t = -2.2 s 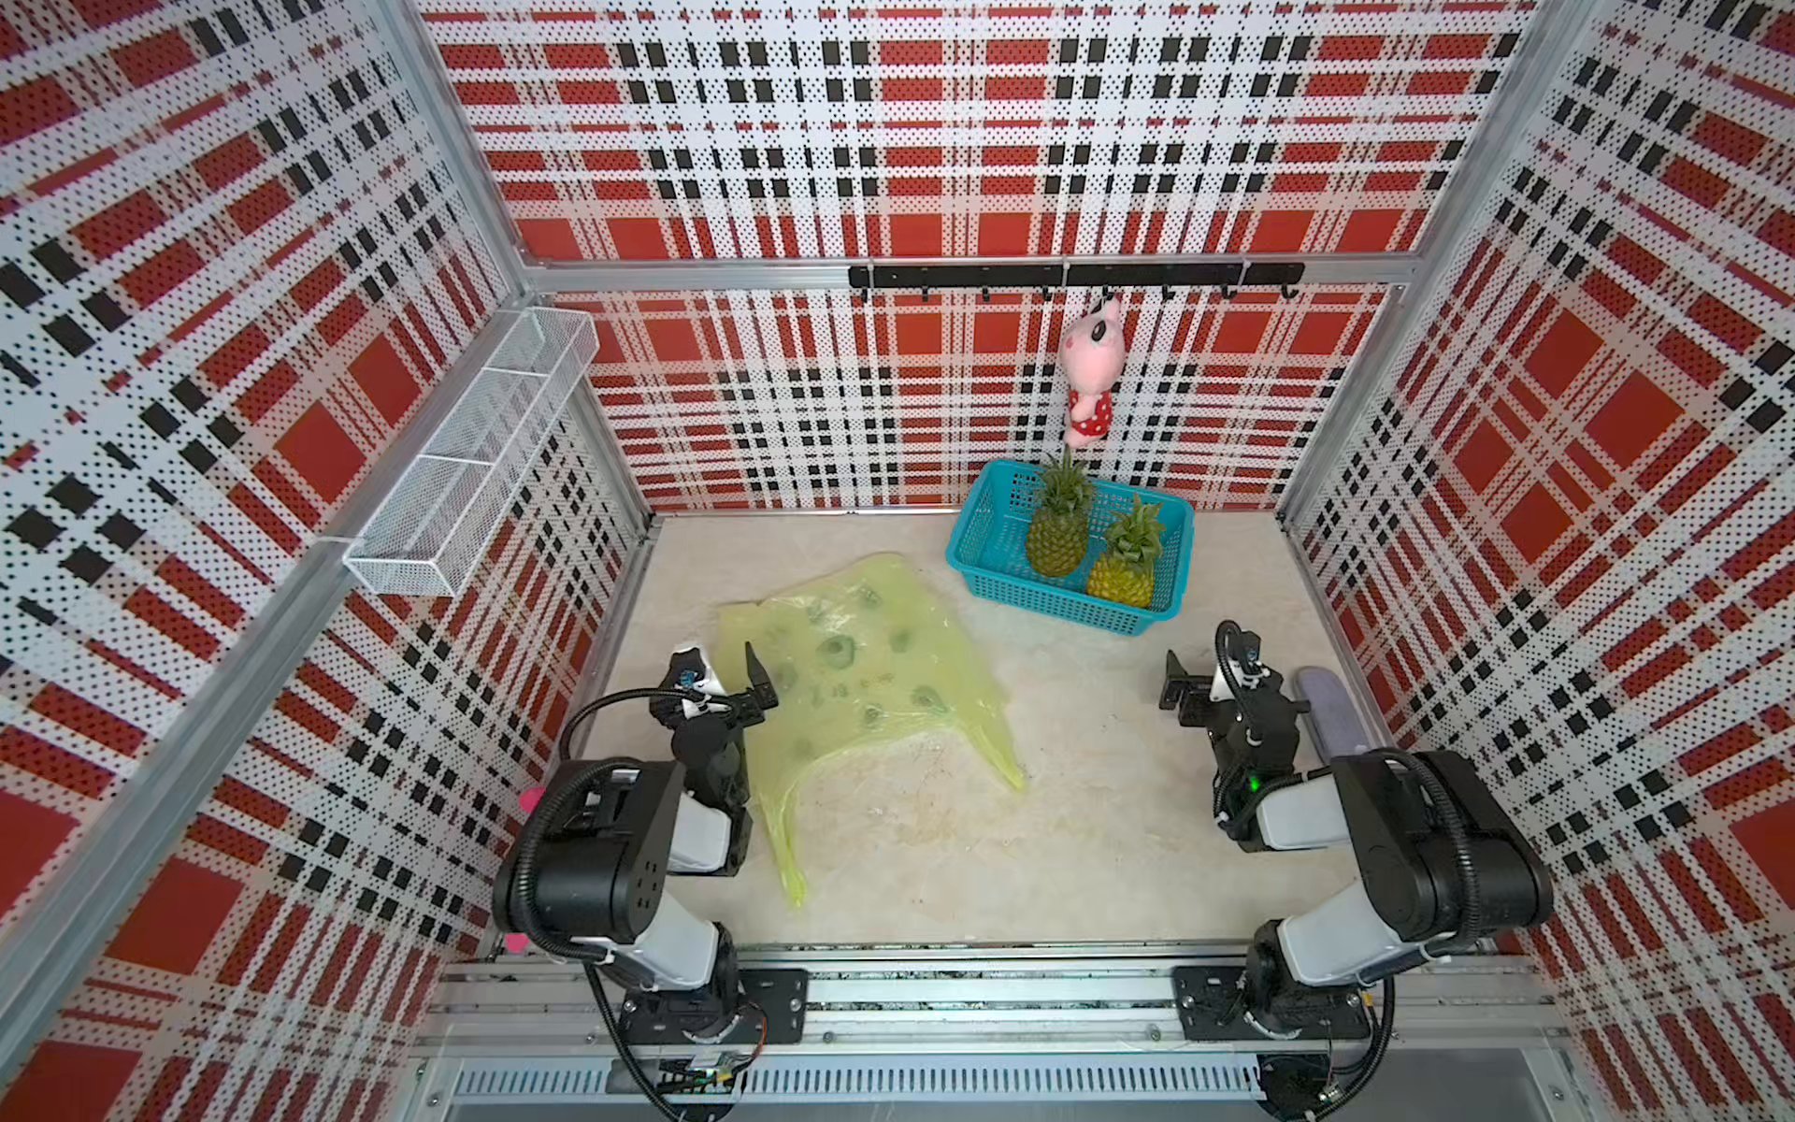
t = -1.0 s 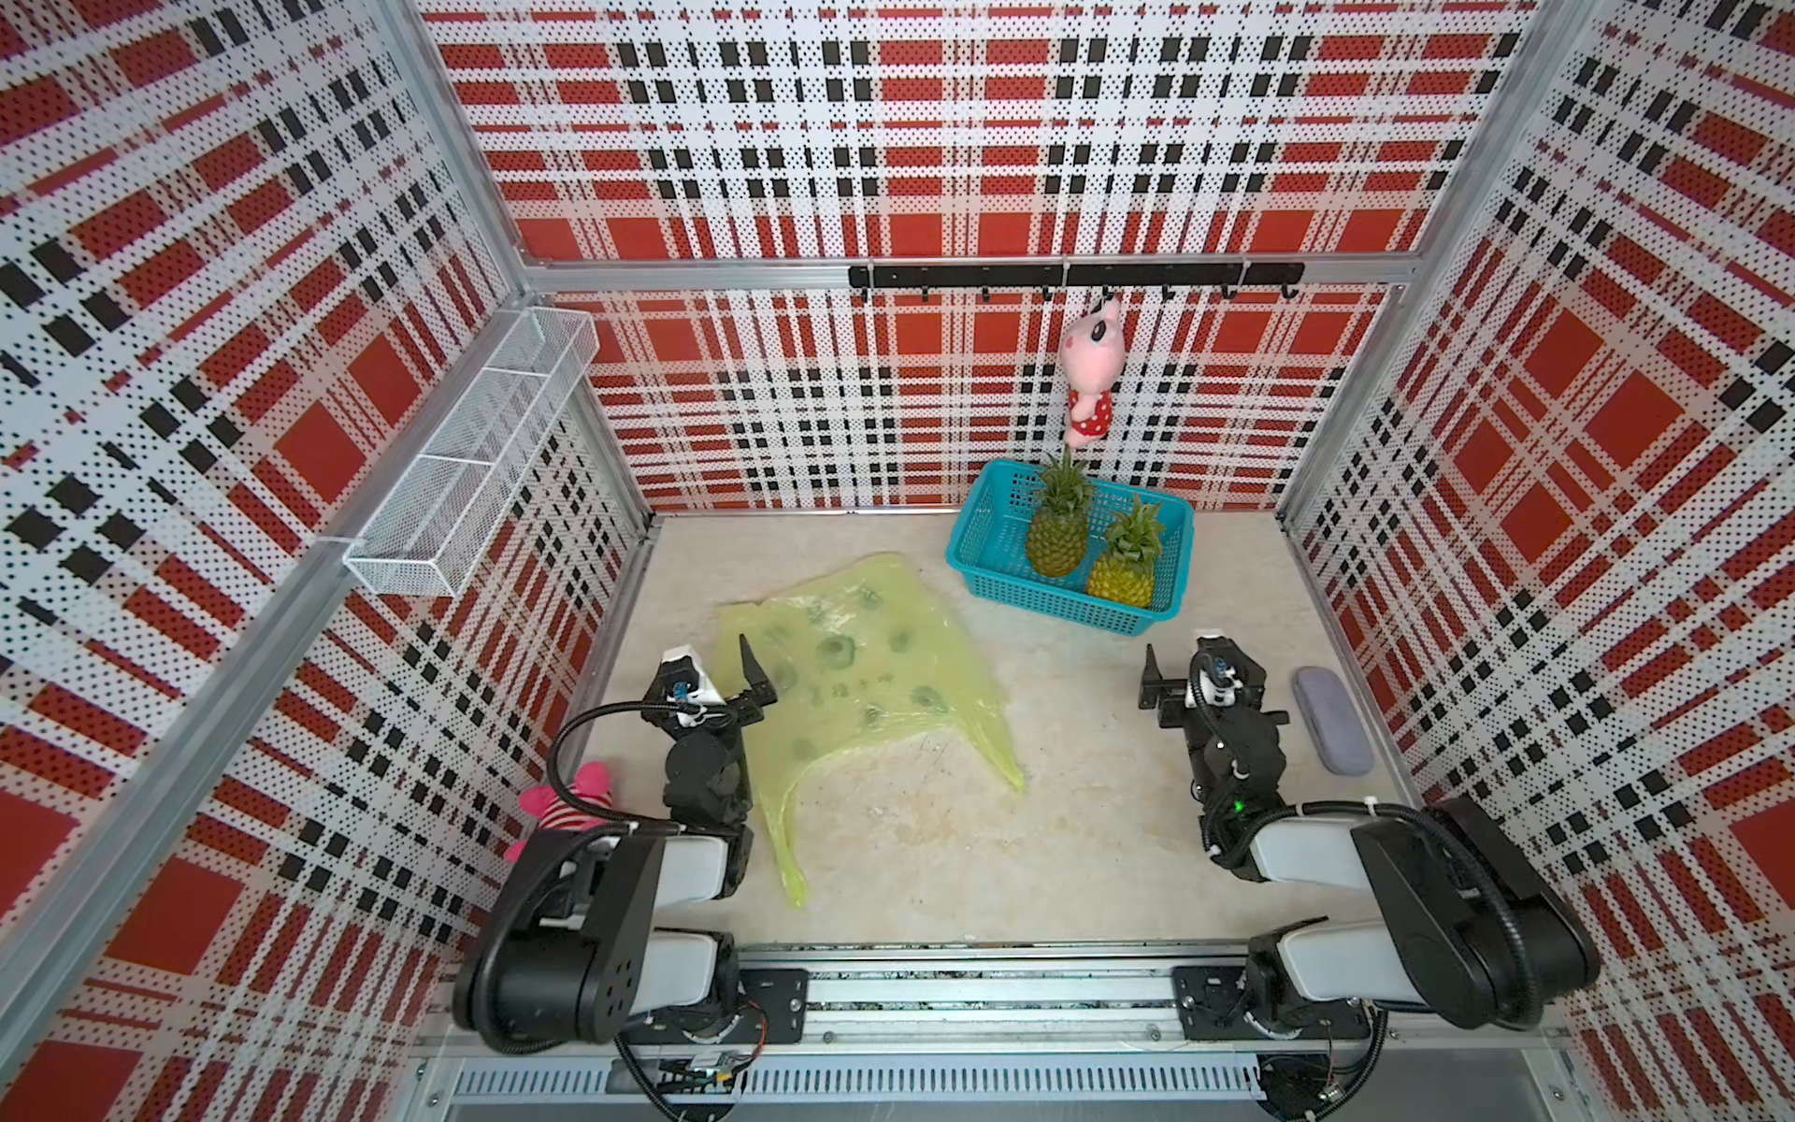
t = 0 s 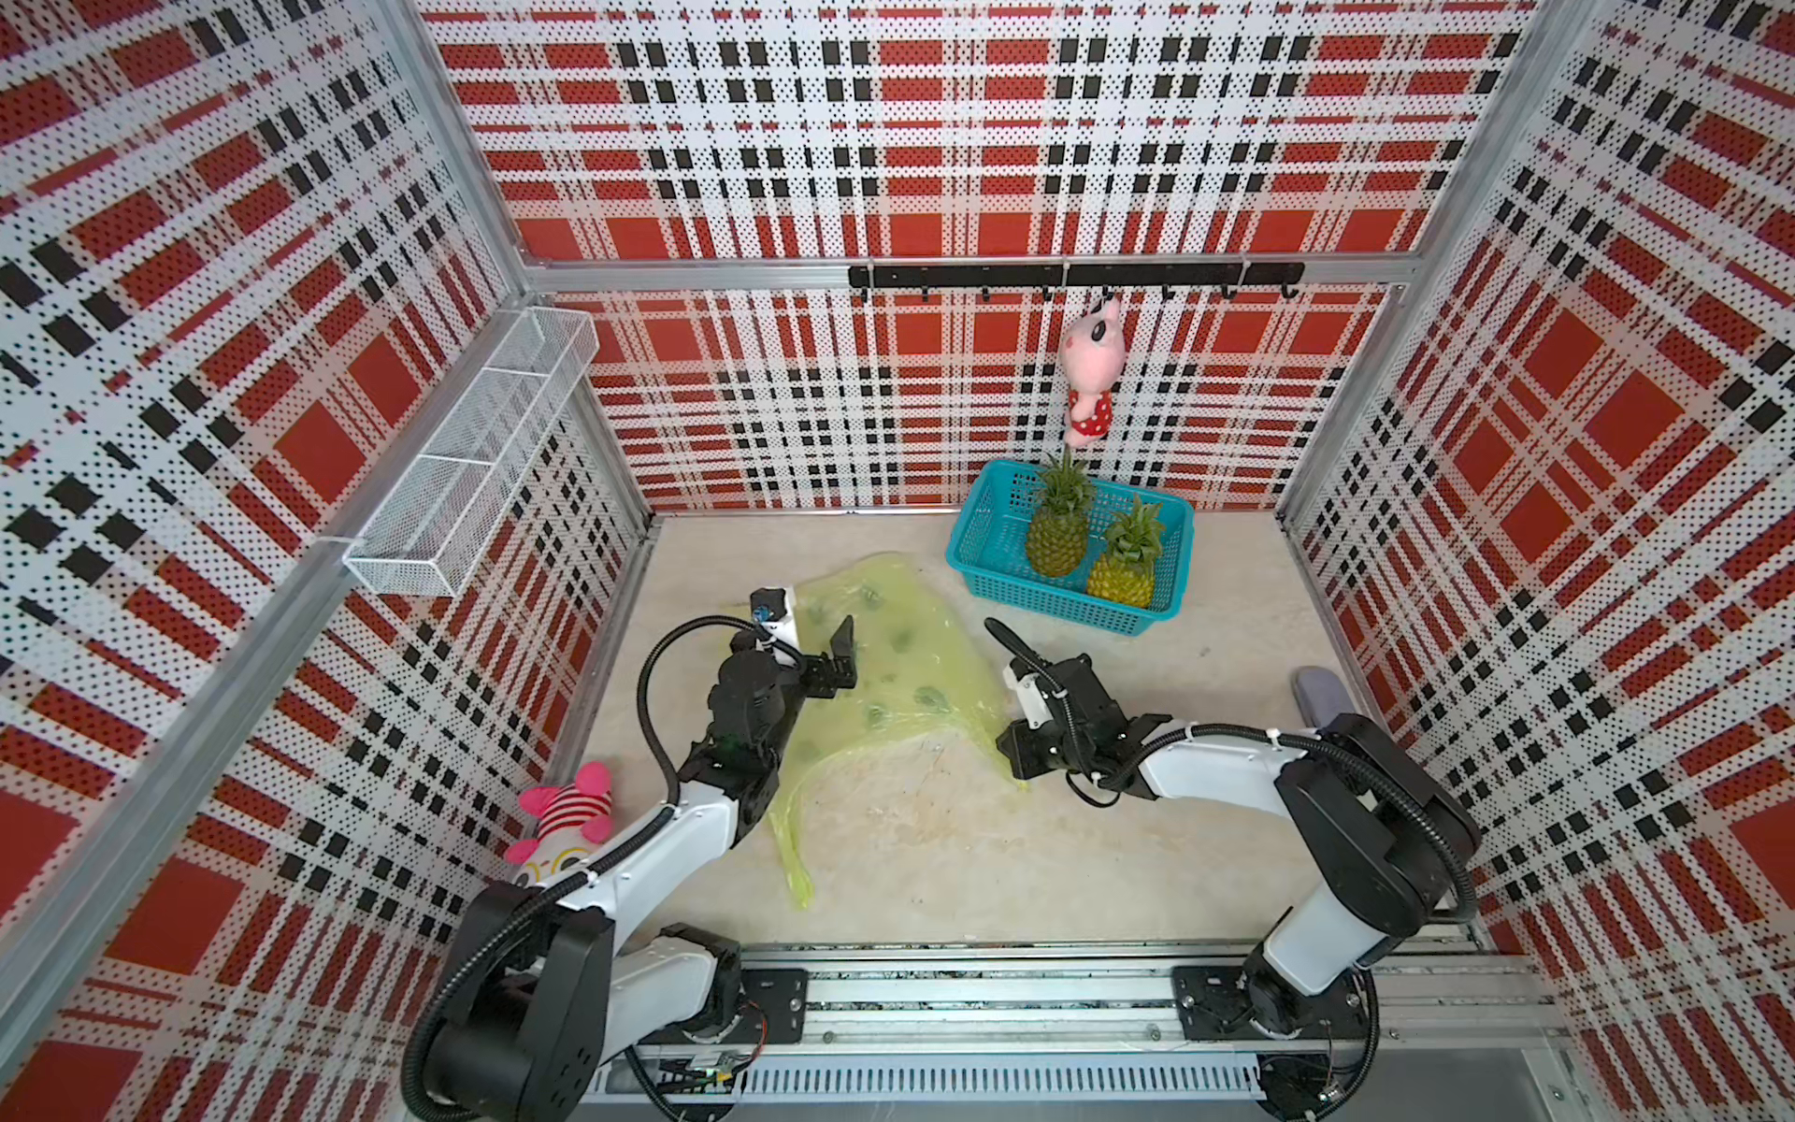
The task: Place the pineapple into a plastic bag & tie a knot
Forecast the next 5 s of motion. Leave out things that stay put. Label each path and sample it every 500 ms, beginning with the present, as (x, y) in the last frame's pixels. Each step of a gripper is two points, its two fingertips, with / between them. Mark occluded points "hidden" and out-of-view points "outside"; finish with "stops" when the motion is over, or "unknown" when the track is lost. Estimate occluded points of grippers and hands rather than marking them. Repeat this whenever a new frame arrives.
yellow-green plastic bag: (855, 682) (847, 664) (850, 651) (872, 645) (889, 640) (876, 656) (868, 668) (877, 668) (882, 670) stops
yellow pineapple: (1125, 564) (1125, 564) (1125, 564) (1125, 564) (1125, 564) (1131, 564) (1124, 575) (1069, 628) (1003, 672) (974, 647) (954, 637)
robot's left gripper: (783, 619)/(852, 622) (857, 646)/(916, 680) (863, 647)/(900, 672) (873, 614)/(875, 615) (870, 580)/(872, 581) (878, 608)/(880, 609) (891, 613)/(893, 613) (900, 602)/(902, 602) (913, 592)/(915, 592) (916, 584)/(918, 584) (926, 597)/(928, 598)
robot's right gripper: (996, 746)/(1002, 745) (992, 671)/(993, 671) (983, 633)/(984, 633) (1039, 554)/(1079, 560) (1130, 496)/(1196, 506) (1143, 513)/(1145, 513) (1172, 482)/(1178, 483) (1077, 619)/(1083, 616) (1019, 603)/(1024, 598) (986, 599)/(991, 595) (955, 601)/(959, 596)

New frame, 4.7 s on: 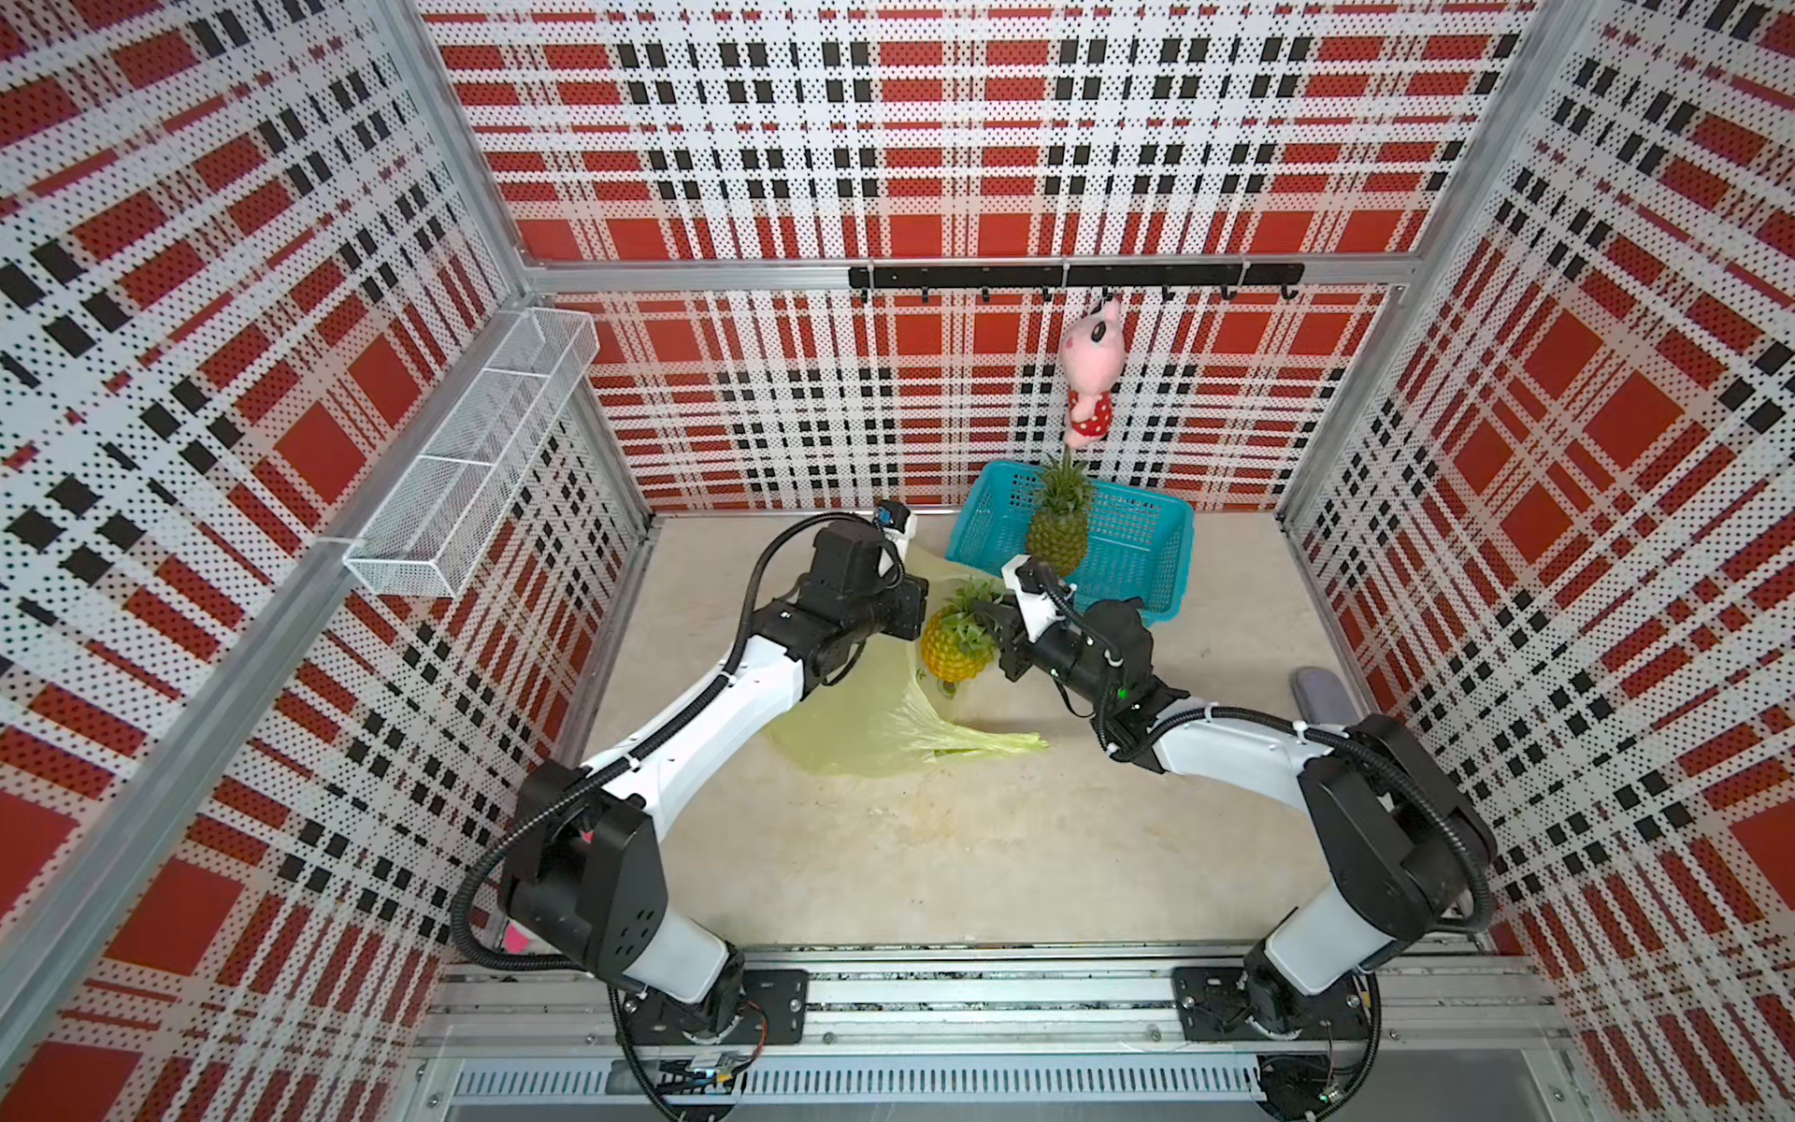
yellow pineapple: (962, 637) (948, 637) (939, 632) stops
green-brown pineapple: (1057, 522) (1057, 522) (1057, 522) (1057, 522) (1057, 522) (1058, 530) (1059, 589) (1024, 653) (950, 670) (899, 677) (887, 681)
robot's left gripper: (920, 588)/(921, 589) (922, 600)/(923, 601) (896, 610)/(898, 611) (891, 619)/(893, 620) (893, 628)/(895, 629) (892, 631)/(893, 632) (890, 631)/(892, 632) (892, 629)/(893, 629) (884, 619)/(886, 620) (858, 609)/(877, 611) (823, 568)/(884, 574)
robot's right gripper: (971, 603)/(975, 598) (950, 603)/(955, 599) (946, 558)/(991, 531) (1056, 482)/(1114, 484) (1050, 466)/(1102, 469) (1072, 475)/(1076, 475) (1118, 461)/(1124, 461) (1040, 615)/(1046, 613) (969, 613)/(973, 610) (908, 641)/(928, 622) (984, 582)/(1029, 558)

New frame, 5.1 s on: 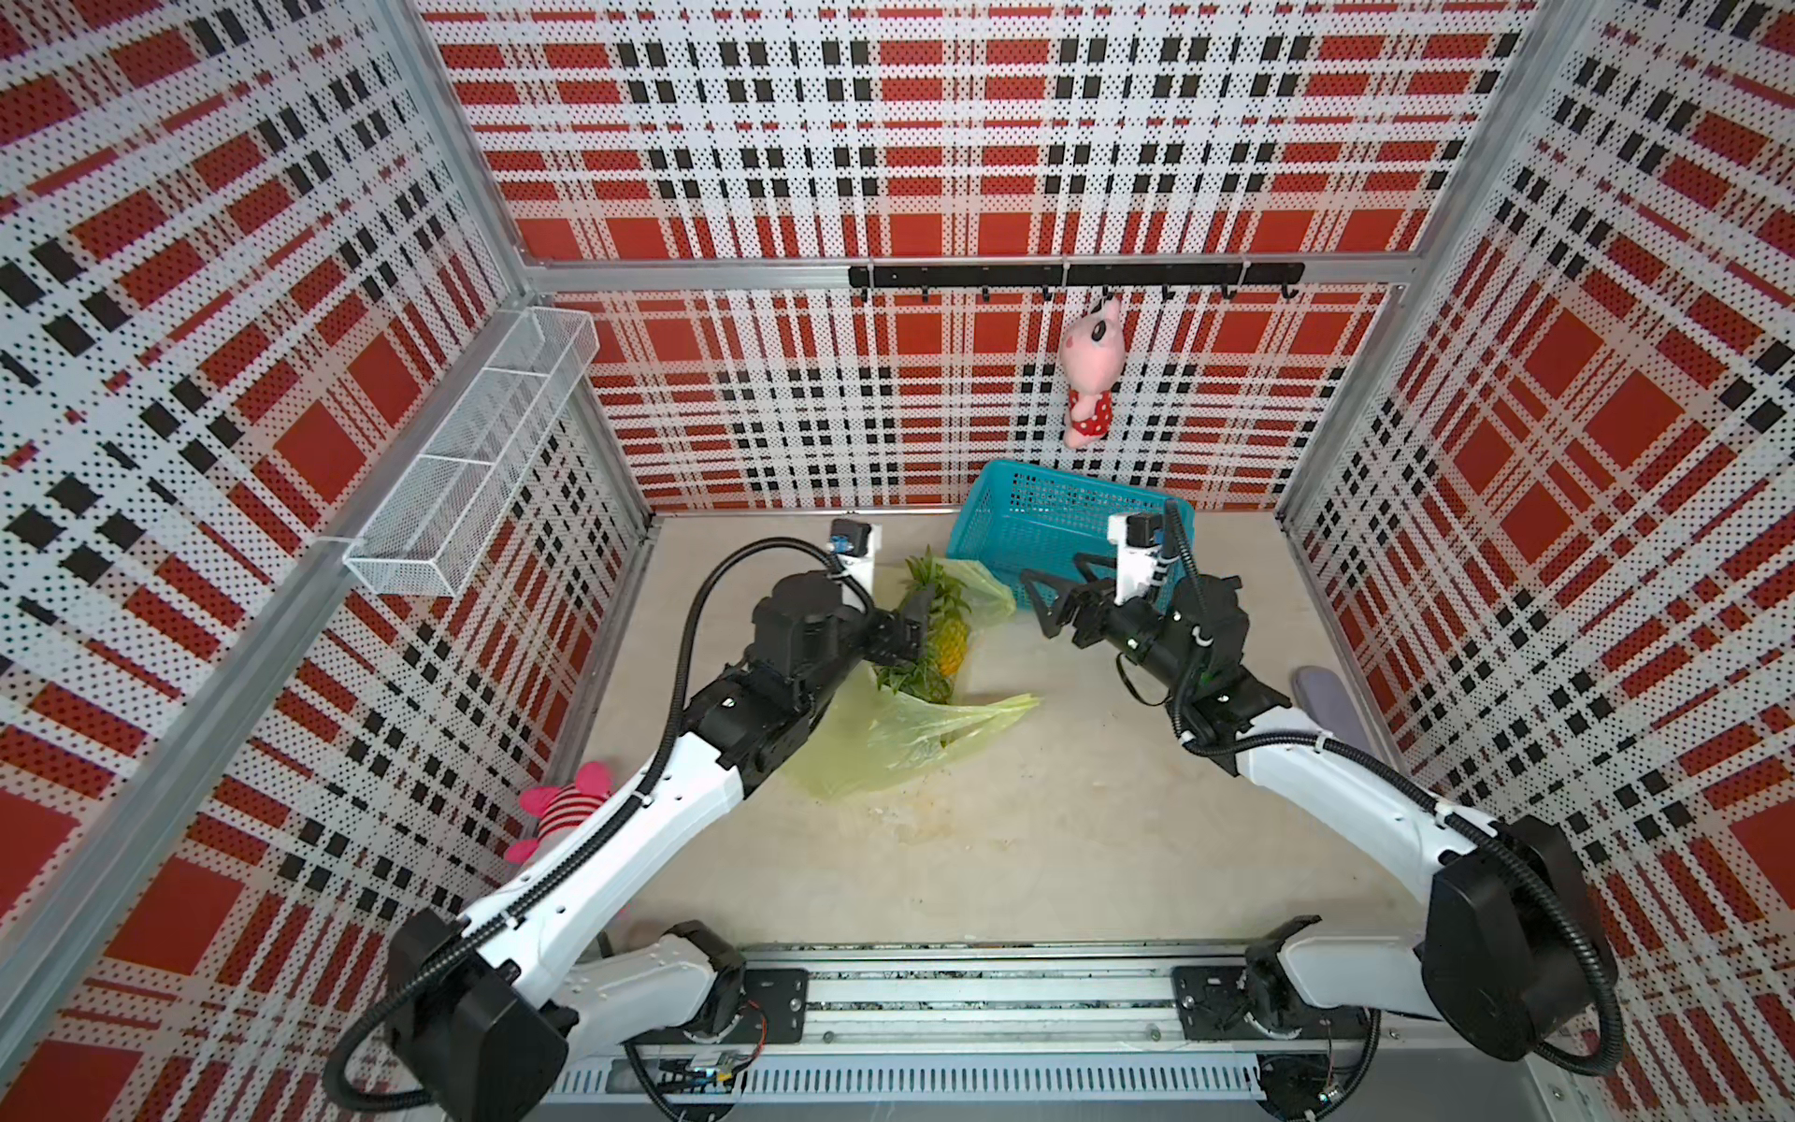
yellow-green plastic bag: (889, 684) (882, 677) (875, 668) (865, 662) (864, 662) (864, 662) (887, 648) (950, 643) (958, 624) (952, 640) (945, 643)
yellow pineapple: (934, 628) (934, 627) (934, 626) (931, 623) (931, 623) (931, 623) (947, 632) (991, 652) stops
green-brown pineapple: (886, 682) (884, 679) (881, 676) (878, 676) (878, 676) (878, 676) (885, 667) (926, 648) (928, 639) (901, 654) (908, 646)
robot's left gripper: (859, 573)/(930, 590) (997, 651)/(1054, 699) (1020, 689)/(1021, 690) (976, 673)/(977, 674) (976, 673)/(978, 674) (972, 672)/(974, 673) (957, 665)/(959, 666) (859, 553)/(861, 554) (861, 446)/(863, 447) (872, 562)/(874, 563) (902, 540)/(904, 541)
robot's right gripper: (1021, 576)/(1070, 561) (1111, 576)/(1158, 591) (1109, 579)/(1154, 592) (1020, 591)/(1055, 582) (1000, 597)/(1018, 589) (984, 616)/(1011, 599) (1013, 596)/(1014, 595) (1069, 510)/(1070, 509) (1106, 451)/(1108, 451) (1086, 543)/(1087, 542) (1000, 576)/(1001, 575)

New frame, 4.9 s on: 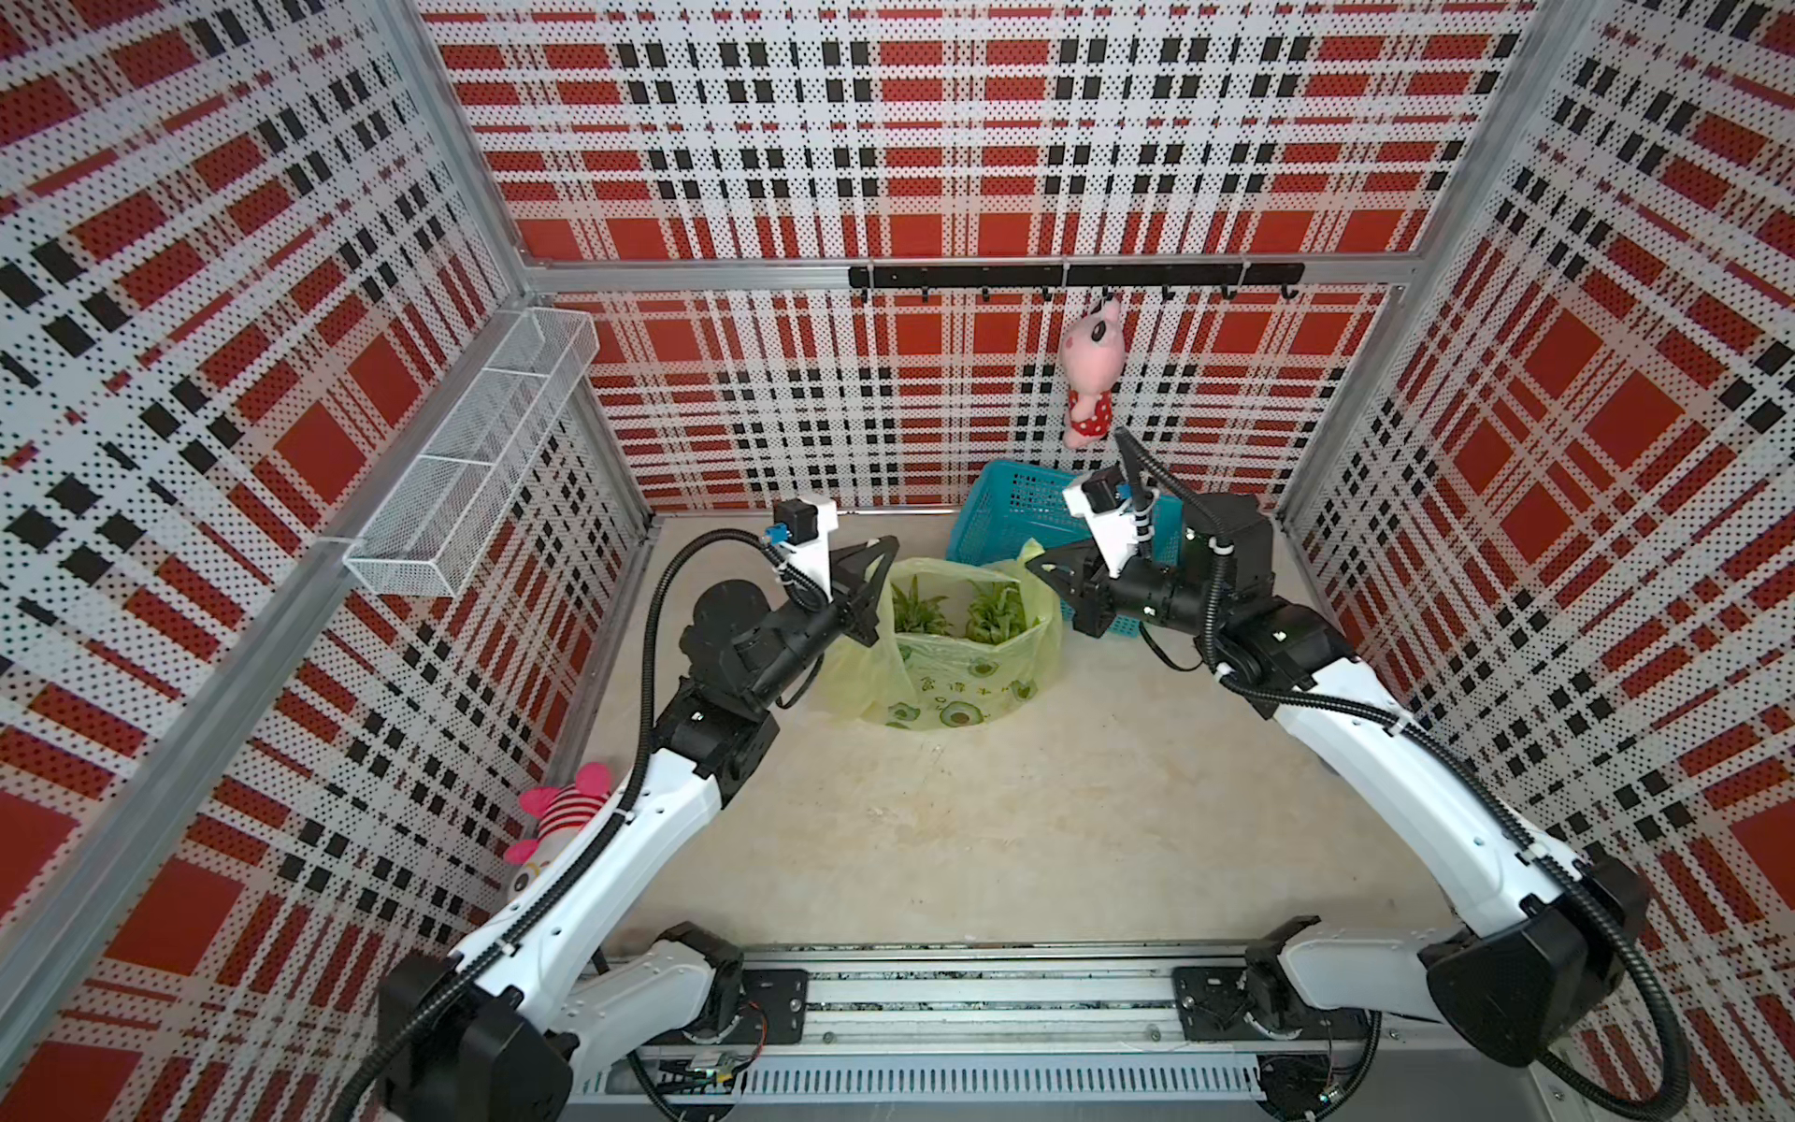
robot's left gripper: (893, 541)/(895, 542) (916, 539)/(918, 540) (918, 533)/(919, 534) (928, 518)/(929, 519) (931, 509)/(933, 510) (932, 508)/(936, 510) (850, 514)/(892, 536) (900, 535)/(911, 542) (916, 542)/(917, 543) (915, 541)/(919, 544) (965, 550)/(1006, 580)
robot's right gripper: (1025, 563)/(1026, 562) (980, 588)/(998, 566) (1069, 485)/(1112, 470) (982, 523)/(1011, 499) (926, 572)/(944, 544) (914, 565)/(917, 559) (922, 560)/(922, 559) (924, 552)/(925, 551) (944, 531)/(961, 516) (959, 511)/(960, 511) (979, 491)/(980, 491)

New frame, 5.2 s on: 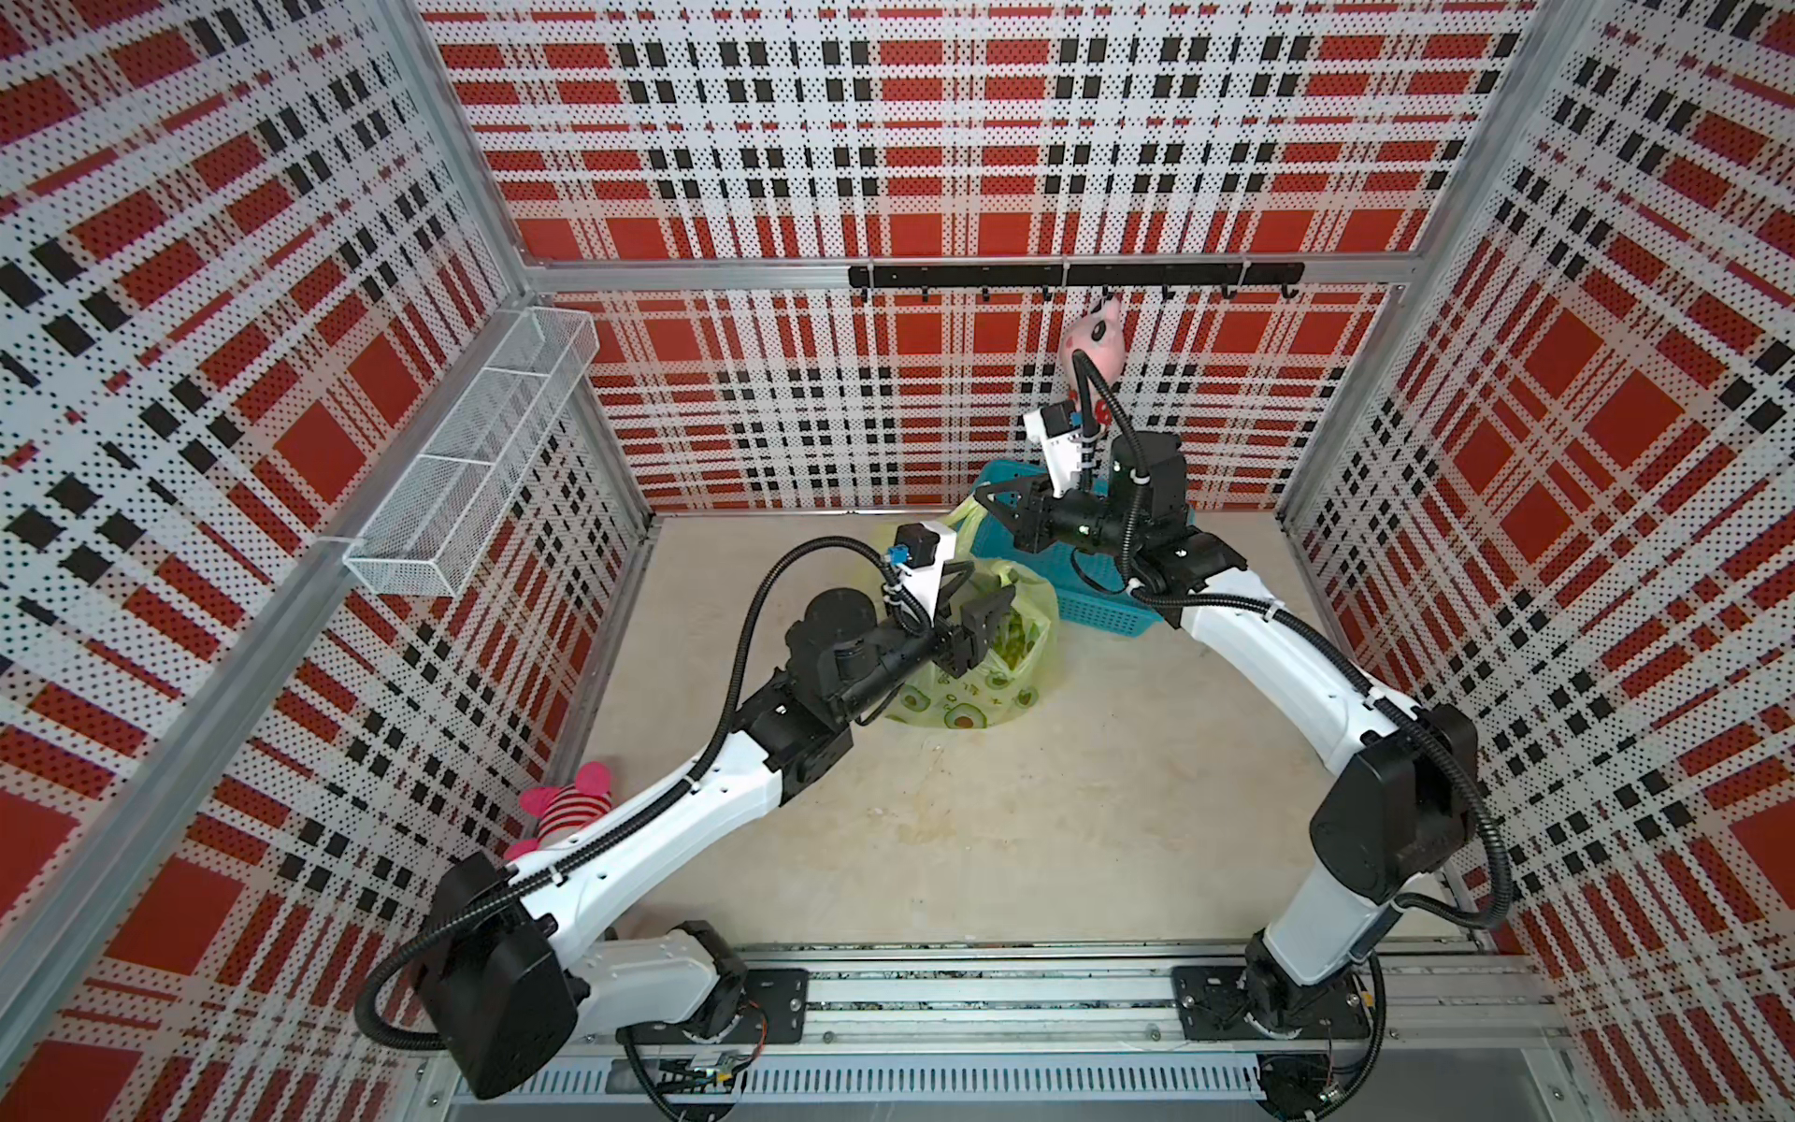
robot's left gripper: (973, 567)/(1012, 591) (986, 568)/(1027, 593) (999, 568)/(1023, 582) (995, 568)/(997, 569) (963, 561)/(965, 562) stops
robot's right gripper: (978, 493)/(979, 493) (978, 493)/(979, 493) (979, 493)/(980, 493) (981, 492)/(982, 492) (1004, 512)/(1005, 511) (985, 595)/(985, 594) (990, 594)/(994, 591) (993, 607)/(998, 603) (993, 611)/(994, 610) (956, 608)/(957, 607) (953, 564)/(954, 564)

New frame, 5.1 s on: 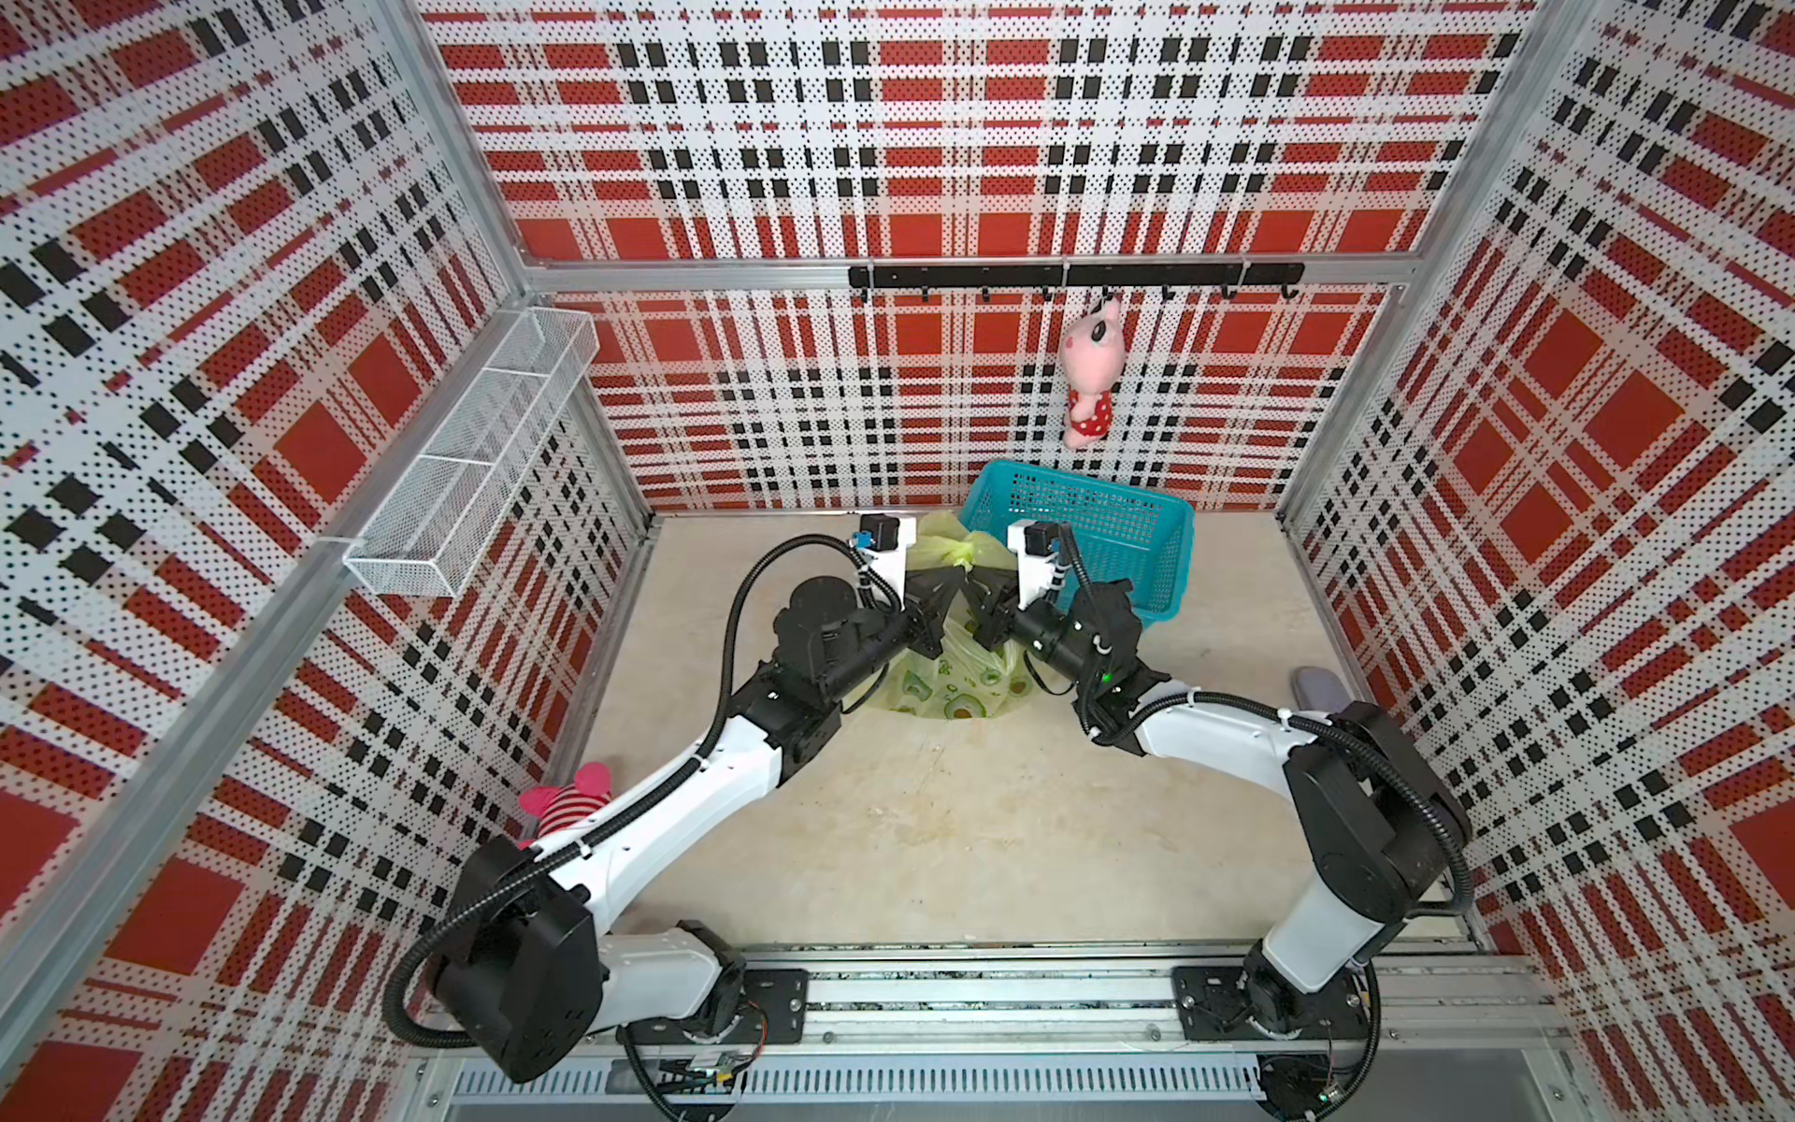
robot's left gripper: (962, 572)/(964, 572) (954, 570)/(956, 571) (930, 587)/(932, 587) (920, 588)/(921, 588) (858, 557)/(889, 563) (858, 517)/(888, 515) (904, 586)/(919, 588) (937, 601)/(947, 605) (892, 583)/(908, 589) (854, 545)/(870, 548) (932, 573)/(942, 575)
robot's right gripper: (953, 570)/(954, 570) (941, 592)/(942, 591) (938, 551)/(939, 551) (926, 559)/(927, 559) (923, 558)/(924, 557) (917, 554)/(918, 554) (922, 544)/(923, 544) (911, 551)/(911, 551) stops

